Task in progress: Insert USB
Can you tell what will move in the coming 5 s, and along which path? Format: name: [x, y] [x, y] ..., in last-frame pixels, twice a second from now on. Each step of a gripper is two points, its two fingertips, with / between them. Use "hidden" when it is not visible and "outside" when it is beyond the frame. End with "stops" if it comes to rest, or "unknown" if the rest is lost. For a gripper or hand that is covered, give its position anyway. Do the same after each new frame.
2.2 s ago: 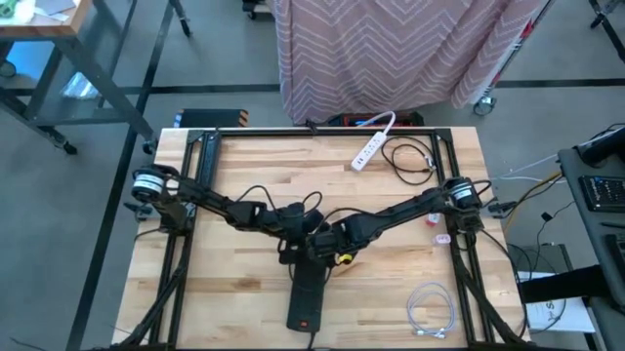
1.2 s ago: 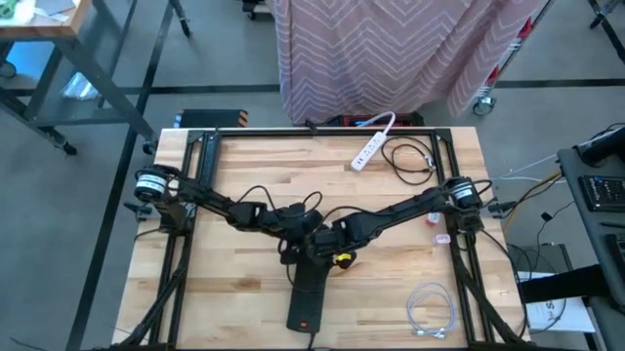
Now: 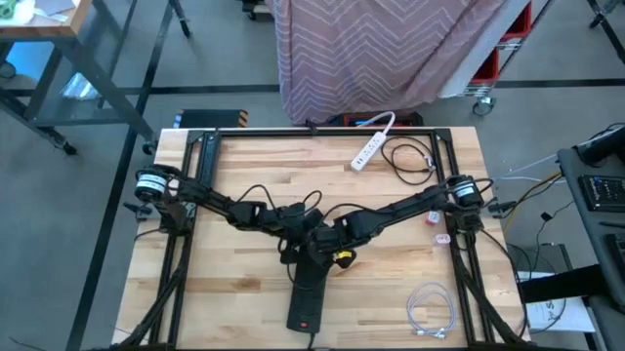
black power strip: [309, 285] [309, 285] [309, 285] [309, 285] [308, 285] [308, 285] [307, 284] [306, 282] [307, 271] [310, 247] [312, 223]
short black USB cable: hidden hidden hidden hidden hidden [347, 232] [347, 232] hidden hidden hidden [349, 203]
robot's left gripper: [313, 241]/[313, 241] [312, 241]/[312, 241] [312, 241]/[312, 241] [312, 241]/[312, 241] [312, 241]/[312, 241] [311, 240]/[311, 240] [311, 239]/[311, 239] [310, 237]/[310, 237] [305, 241]/[305, 241] [279, 238]/[279, 238] [284, 243]/[284, 243]
robot's right gripper: [322, 243]/[322, 243] [324, 239]/[324, 239] [322, 243]/[319, 239] [321, 246]/[317, 239] [317, 242]/[317, 241] [319, 245]/[317, 242] [320, 247]/[313, 232] [313, 284]/[307, 271] [312, 272]/[312, 270] [317, 221]/[317, 221] [320, 202]/[320, 202]

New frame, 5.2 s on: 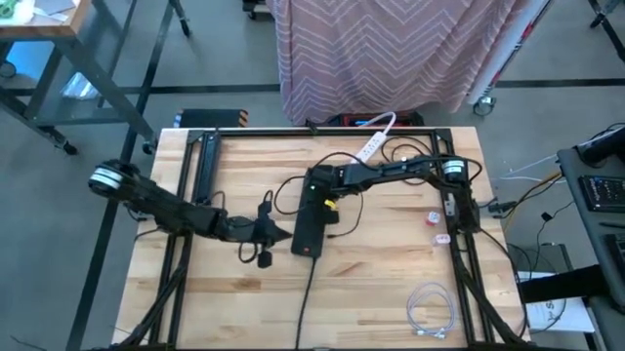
black power strip: [313, 214] [321, 219] stops
robot's left gripper: [292, 236]/[292, 236] [308, 238]/[308, 238] [309, 237]/[309, 237] [310, 233]/[310, 233] [309, 207]/[309, 207] [304, 210]/[304, 210] stops
robot's right gripper: [320, 202]/[320, 202] [323, 215]/[323, 215] [333, 270]/[333, 270] [332, 265]/[332, 265] [361, 238]/[363, 234] [395, 257]/[397, 244] [396, 275]/[397, 262] [395, 275]/[396, 263] [393, 276]/[394, 264] [390, 278]/[391, 267] [389, 279]/[389, 268]

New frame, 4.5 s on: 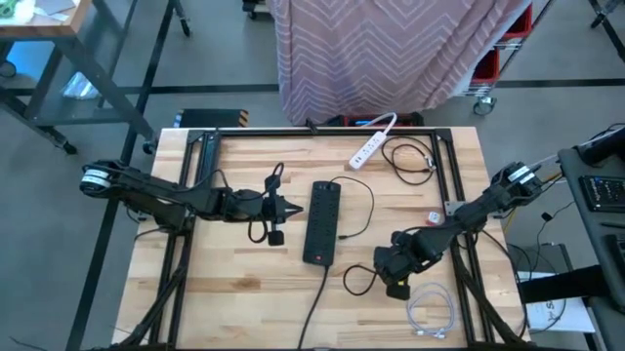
coiled white USB cable: [431, 311] [431, 311] [431, 311] [431, 311] [431, 311] [431, 311] [431, 311] [431, 311] [431, 311] [426, 312] [385, 297]
robot's left gripper: [303, 209]/[303, 209] [303, 209]/[303, 209] [303, 209]/[303, 209] [307, 205]/[307, 205] [309, 211]/[309, 212] [310, 210]/[310, 211] [309, 205]/[310, 212] [308, 205]/[310, 214] [309, 209]/[310, 216] [309, 213]/[310, 219] [312, 226]/[311, 232]
robot's right gripper: [390, 278]/[391, 267] [389, 279]/[389, 268] [385, 283]/[386, 274] [394, 305]/[395, 298] [397, 334]/[399, 321] [404, 340]/[406, 326] [411, 335]/[413, 318] [418, 339]/[420, 322] [421, 342]/[422, 332] [413, 333]/[413, 332] [359, 281]/[359, 281]

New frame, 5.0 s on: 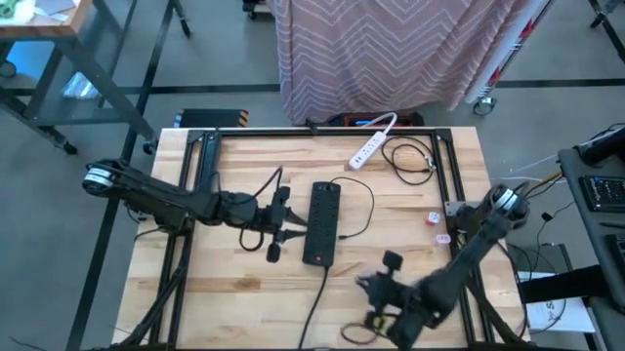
coiled white USB cable: [385, 297] [352, 271] [347, 273] [345, 275] [345, 275] [345, 275] [345, 275] [344, 275] stops
robot's left gripper: [312, 226]/[311, 232] [320, 240]/[316, 251] [326, 251]/[319, 265] [327, 251]/[324, 258] [324, 256]/[324, 256] [324, 257]/[324, 257] [325, 256]/[324, 258] [325, 255]/[324, 257] [325, 253]/[325, 253] stops
robot's right gripper: [359, 281]/[359, 281] [331, 261]/[331, 261] [319, 256]/[319, 255] [316, 249]/[316, 249] [316, 251]/[317, 248] [316, 252]/[318, 246] [316, 251]/[316, 251] [317, 248]/[317, 247] [317, 247]/[318, 245] [331, 235]/[337, 221] [400, 192]/[411, 185]

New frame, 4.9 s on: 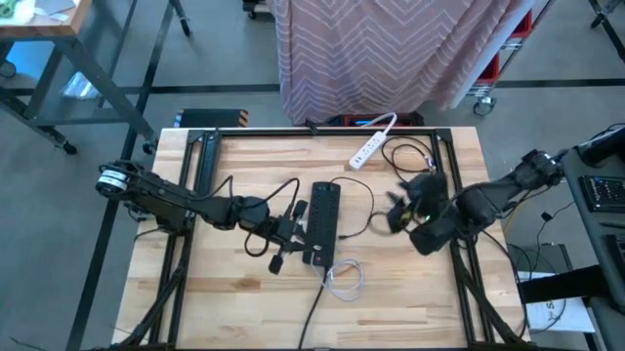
red and white USB charger: hidden hidden hidden [433, 218] [433, 219] [433, 219] [428, 221] [364, 293] [363, 293] [360, 293] [353, 278]
robot's right gripper: [385, 194]/[395, 186] [418, 211]/[430, 203] [429, 223]/[442, 208] [432, 226]/[439, 208] [433, 228]/[436, 211] [434, 225]/[436, 217] [416, 230]/[418, 222] [369, 276]/[370, 267] [365, 316]/[360, 303] [361, 308]/[358, 297] [346, 287]/[346, 276]

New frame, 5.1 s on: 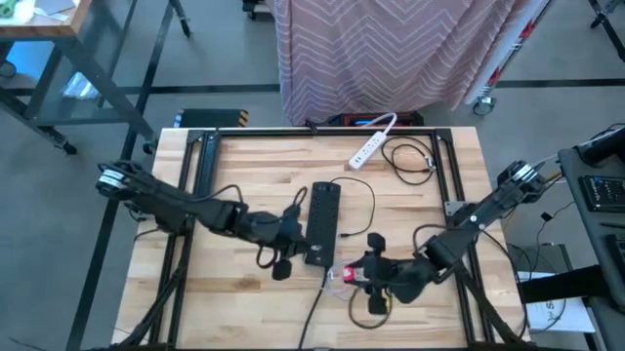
coiled white USB cable: [340, 277] [339, 282] [338, 286] [338, 286] [338, 286] [338, 286] [338, 287] [338, 287] [338, 289] [334, 293] [329, 294]
red and white USB charger: [352, 274] [331, 265] [326, 260] [327, 263] [324, 263] [322, 264] [323, 264] [327, 265] [336, 268] [335, 267] [329, 267]
robot's left gripper: [316, 250]/[316, 250] [316, 262]/[316, 262] [314, 277]/[314, 277] [317, 272]/[317, 272] [316, 273]/[316, 273] [317, 273]/[317, 273] [318, 268]/[318, 268] [322, 265]/[321, 269] [326, 262]/[323, 273] [331, 259]/[329, 271] [330, 263]/[326, 284]
robot's right gripper: [345, 280]/[345, 269] [332, 267]/[330, 260] [331, 260]/[328, 255] [331, 264]/[327, 259] [328, 262]/[324, 257] [327, 268]/[323, 262] [325, 268]/[322, 262] [326, 267]/[324, 259] [338, 269]/[338, 259] [334, 274]/[337, 267] [329, 272]/[331, 264]

